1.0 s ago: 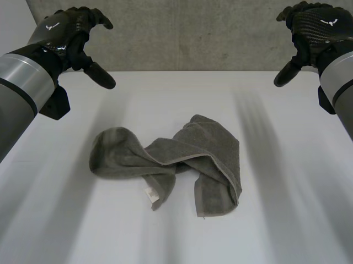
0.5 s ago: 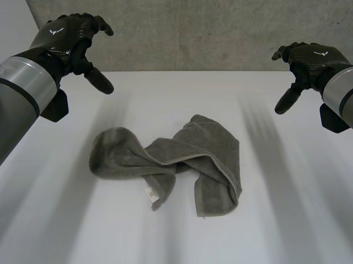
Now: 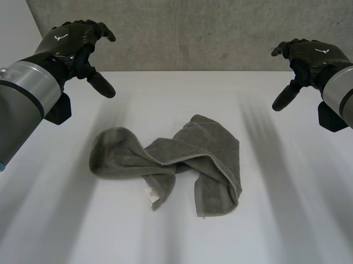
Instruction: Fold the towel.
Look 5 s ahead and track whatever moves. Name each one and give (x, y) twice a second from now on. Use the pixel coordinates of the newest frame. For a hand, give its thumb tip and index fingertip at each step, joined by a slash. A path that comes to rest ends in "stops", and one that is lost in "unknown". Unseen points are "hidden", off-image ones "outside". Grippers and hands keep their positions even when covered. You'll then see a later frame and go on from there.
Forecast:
grey towel: (176, 161) (176, 161) (176, 161) (168, 141) (169, 98) (175, 111) (179, 137) (183, 145) (186, 146) (188, 138) (188, 141)
left robot hand: (113, 95)/(114, 40) (114, 106)/(117, 56) (120, 140)/(132, 105) (116, 116)/(126, 85) (98, 79)/(104, 54) (90, 116)/(97, 98) (89, 149)/(100, 132) (87, 155)/(101, 136) (101, 141)/(114, 125) (119, 117)/(128, 101) (101, 124)/(119, 88)
right robot hand: (275, 108)/(272, 54) (277, 94)/(277, 35) (236, 174)/(236, 123) (228, 142)/(222, 113) (234, 84)/(220, 65) (244, 128)/(233, 111) (268, 152)/(260, 139) (297, 132)/(287, 121) (291, 125)/(281, 112) (280, 125)/(269, 106) (285, 130)/(271, 93)

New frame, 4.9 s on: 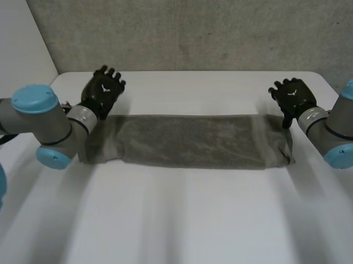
grey towel: (188, 141) (188, 141) (190, 141) (191, 141) (190, 142) (188, 142) (197, 144) (234, 145) (190, 150) (184, 153) (181, 153)
left robot hand: (104, 118)/(124, 84) (90, 147)/(103, 103) (91, 153)/(101, 126) (90, 160)/(99, 142) (85, 165)/(95, 142) (80, 166)/(90, 137) (76, 162)/(83, 120) (73, 161)/(80, 118) (74, 162)/(81, 119) (123, 156)/(133, 110) (129, 152)/(138, 109)
right robot hand: (285, 127)/(270, 91) (287, 141)/(273, 101) (292, 152)/(280, 125) (297, 162)/(285, 140) (300, 164)/(287, 140) (297, 158)/(286, 137) (317, 152)/(307, 136) (342, 99)/(332, 77) (139, 156)/(121, 139) (209, 158)/(187, 124) (234, 171)/(210, 130)

